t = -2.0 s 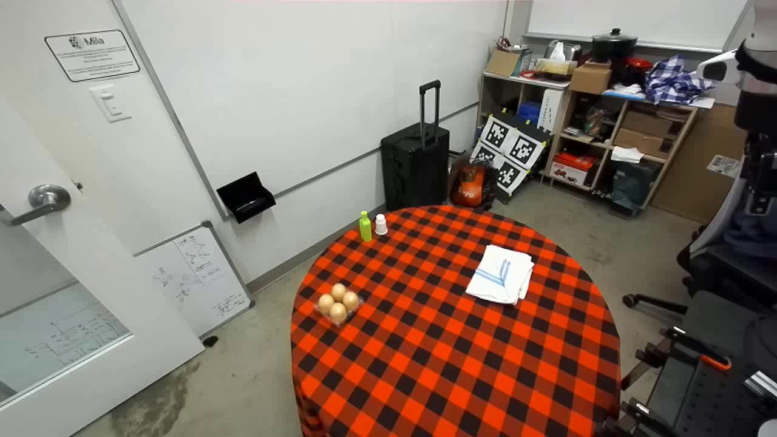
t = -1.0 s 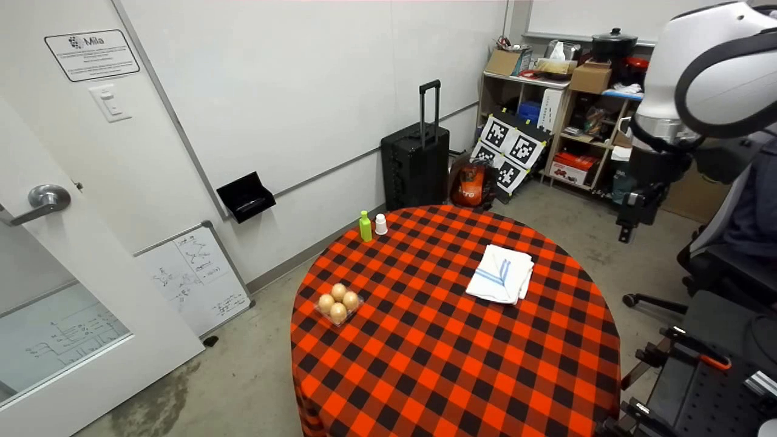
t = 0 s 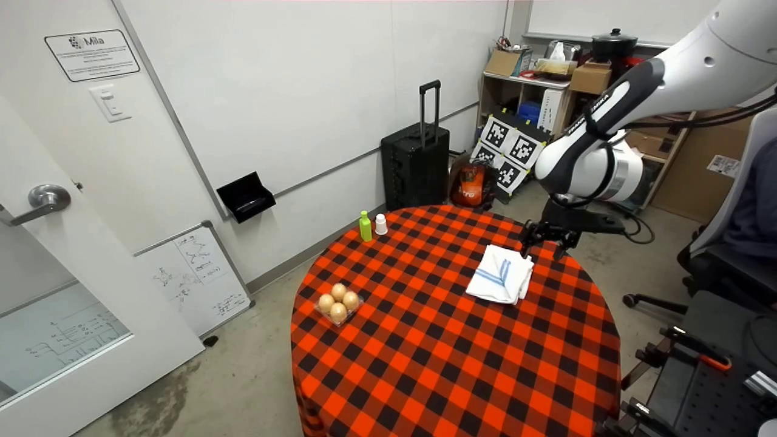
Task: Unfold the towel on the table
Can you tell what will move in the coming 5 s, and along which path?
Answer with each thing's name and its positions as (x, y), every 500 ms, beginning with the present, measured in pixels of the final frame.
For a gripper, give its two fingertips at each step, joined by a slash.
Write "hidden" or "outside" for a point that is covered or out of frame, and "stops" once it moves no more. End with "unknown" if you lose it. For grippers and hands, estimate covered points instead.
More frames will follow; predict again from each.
gripper: (554, 259)/(524, 258) (546, 259)/(518, 254) (538, 264)/(511, 258) (533, 268)/(507, 261) (530, 272)/(506, 265) (523, 274)/(508, 270) (515, 273)/(512, 272) (505, 275)/(504, 275) (491, 288)/(488, 287) (496, 295)/(481, 296) (508, 296)/(491, 309)

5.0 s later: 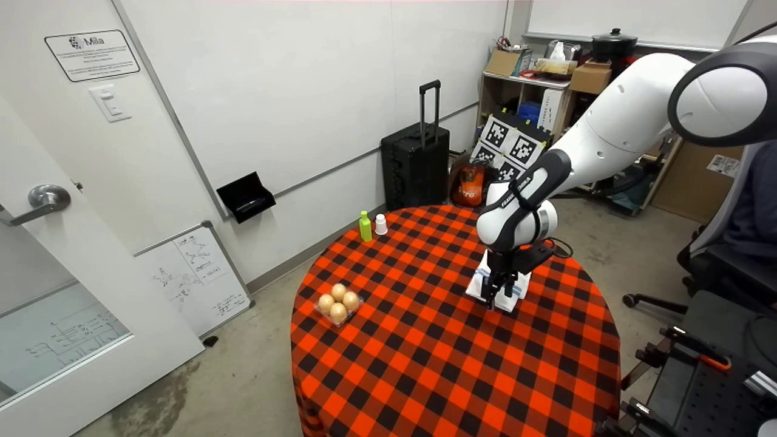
white towel with blue stripes: (500, 278) (500, 278) (500, 278) (500, 278) (500, 278) (500, 278) (500, 278) (500, 278) (500, 277) (501, 271) (507, 259)
gripper: (508, 296)/(491, 309) (500, 287)/(485, 306) (504, 280)/(488, 300) (505, 282)/(488, 303) (504, 286)/(488, 308) (500, 290)/(488, 306) (499, 291)/(489, 305) (494, 299)/(494, 300) (493, 294)/(492, 295) (494, 270)/(493, 271) (507, 249)/(507, 250)

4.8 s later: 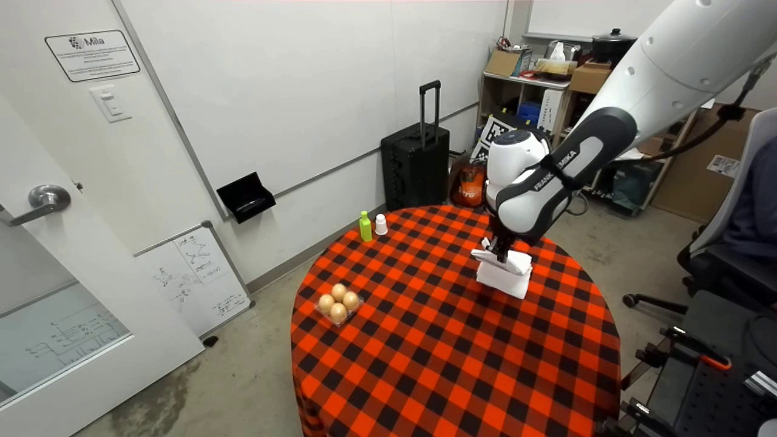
white towel with blue stripes: (504, 268) (512, 246) (519, 223) (530, 199) (551, 170) (572, 142) (588, 122) (590, 119) (592, 123) (592, 146) (592, 184)
gripper: (502, 259)/(501, 260) (516, 226)/(515, 227) (532, 186)/(531, 187) (560, 130)/(559, 131) (589, 70)/(588, 71) (619, 18)/(617, 19) outside outside outside (654, 25)/(652, 24) (621, 81)/(619, 81)

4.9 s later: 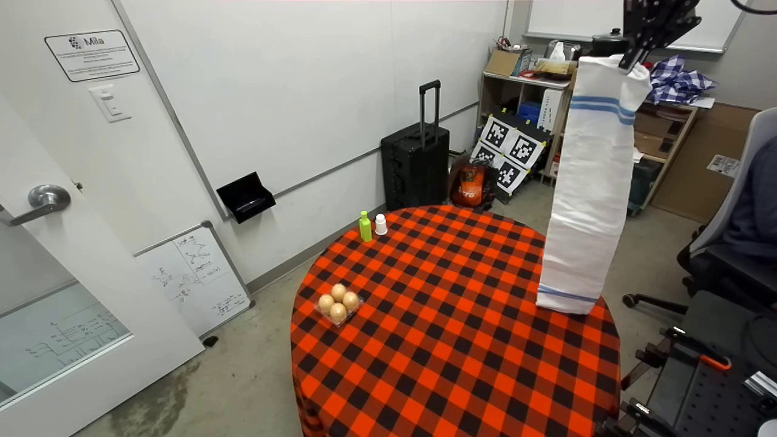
white towel with blue stripes: (591, 186) (600, 170) (609, 155) (620, 140) (638, 134) (619, 152) (587, 171) (574, 182) (541, 219) (511, 269) (500, 298)
gripper: (627, 74)/(625, 73) (604, 95)/(602, 95) (628, 72)/(626, 72) (694, 13)/(693, 12) outside (668, 33)/(667, 31) (640, 70)/(639, 68) (610, 90)/(609, 89) (560, 142)/(559, 141) (521, 208)/(521, 207) (489, 255)/(488, 255)

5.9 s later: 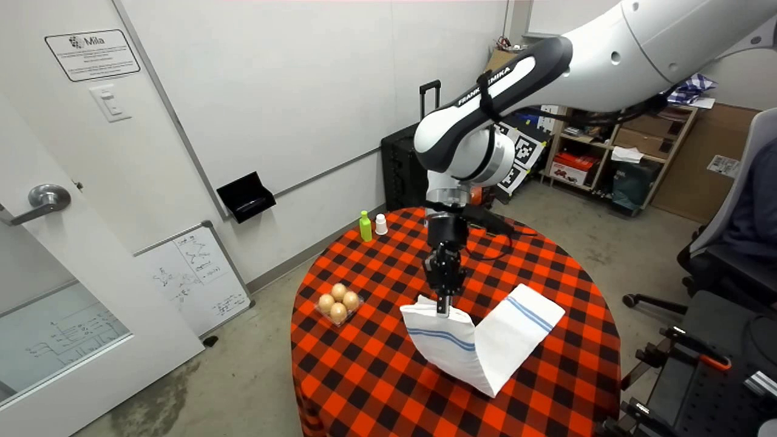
white towel with blue stripes: (483, 344) (477, 357) (471, 370) (464, 378) stops
gripper: (447, 318)/(446, 318) (436, 359)/(434, 359) (434, 383)/(421, 389) (435, 372)/(411, 388) (436, 341)/(415, 360) (464, 304)/(441, 322) (492, 293)/(465, 311) (547, 280)/(524, 300) (570, 259)/(548, 275) (573, 268)/(551, 277) (558, 281)/(537, 286)

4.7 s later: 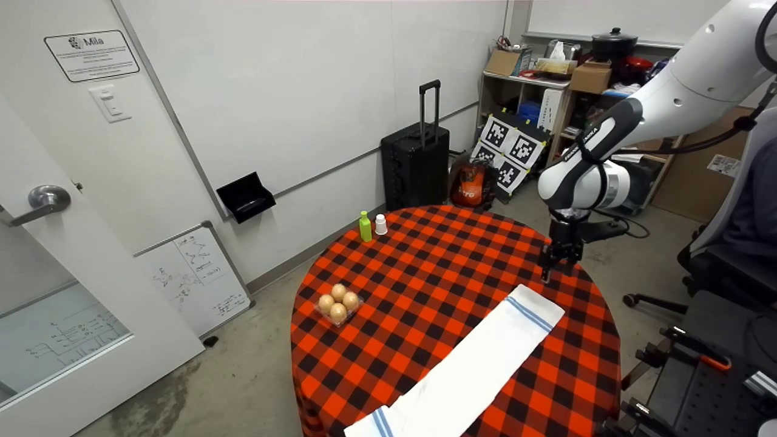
white towel with blue stripes: (464, 378) (464, 378) (464, 378) (464, 378) (464, 377) (464, 376) (477, 356) (492, 328) (496, 323) stops
gripper: (568, 276)/(547, 282) (551, 289)/(530, 294) (548, 295)/(528, 299) (547, 297)/(527, 302) (543, 302)/(530, 307) (537, 304)/(535, 305) (543, 279)/(541, 280) (554, 244)/(552, 245) (566, 231)/(557, 235) (568, 226)/(547, 235) (538, 257)/(514, 262)

